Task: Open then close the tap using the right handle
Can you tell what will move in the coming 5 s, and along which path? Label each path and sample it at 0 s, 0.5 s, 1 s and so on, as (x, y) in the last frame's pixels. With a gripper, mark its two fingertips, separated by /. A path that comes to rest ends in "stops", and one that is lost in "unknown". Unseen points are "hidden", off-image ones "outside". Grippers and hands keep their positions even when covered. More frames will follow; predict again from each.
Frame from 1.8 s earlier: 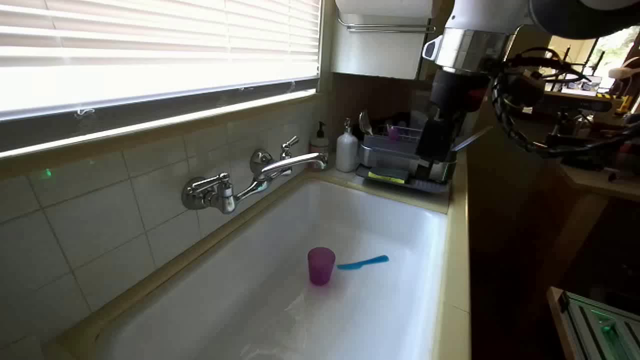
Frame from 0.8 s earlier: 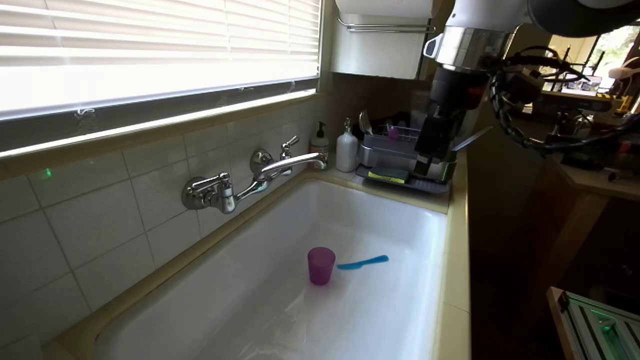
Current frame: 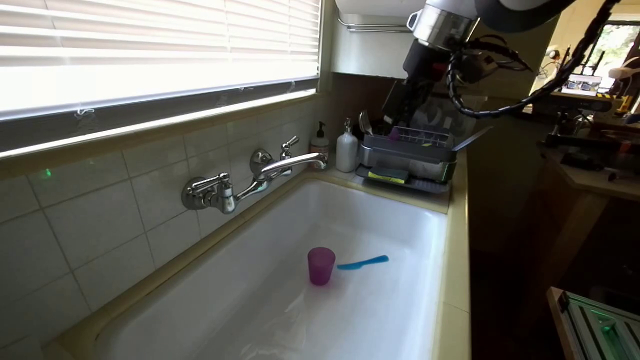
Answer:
gripper: (404, 122)/(386, 132) (389, 114)/(370, 123) (390, 110)/(369, 118) (379, 109)/(358, 115) (349, 112)/(329, 119) (329, 113)/(310, 121) (318, 119)/(299, 127) (310, 123)/(292, 131) stops

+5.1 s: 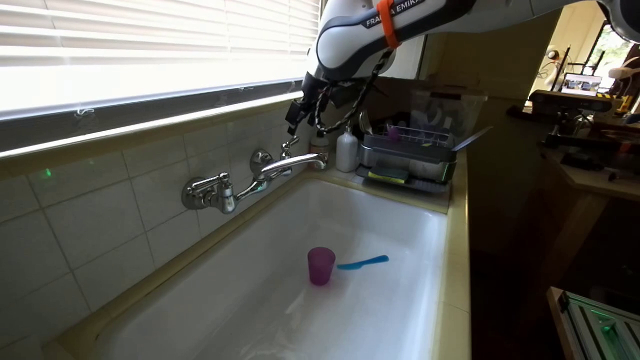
gripper: (310, 125)/(292, 134) (307, 128)/(290, 138) (307, 129)/(289, 138) (310, 128)/(293, 139) (311, 129)/(295, 139) (313, 129)/(296, 139) (314, 128)/(297, 139) (316, 129)/(300, 140) (325, 127)/(310, 139) (334, 133)/(322, 146) (329, 133)/(317, 146)

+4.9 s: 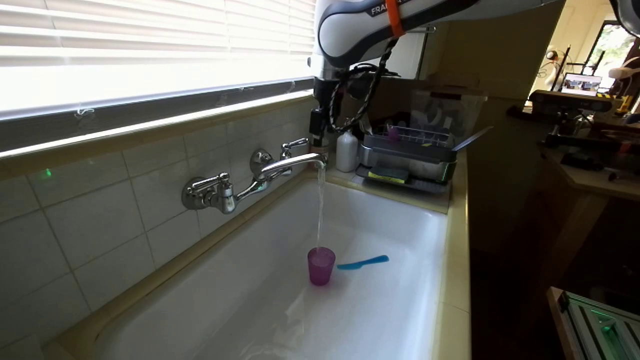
gripper: (331, 133)/(319, 146) (320, 133)/(306, 144) (319, 134)/(304, 144) (319, 134)/(303, 144) (319, 134)/(303, 144) (320, 134)/(302, 144) (319, 135)/(300, 143) (319, 137)/(300, 144) (320, 133)/(302, 140) (329, 126)/(311, 133) (352, 126)/(337, 133)

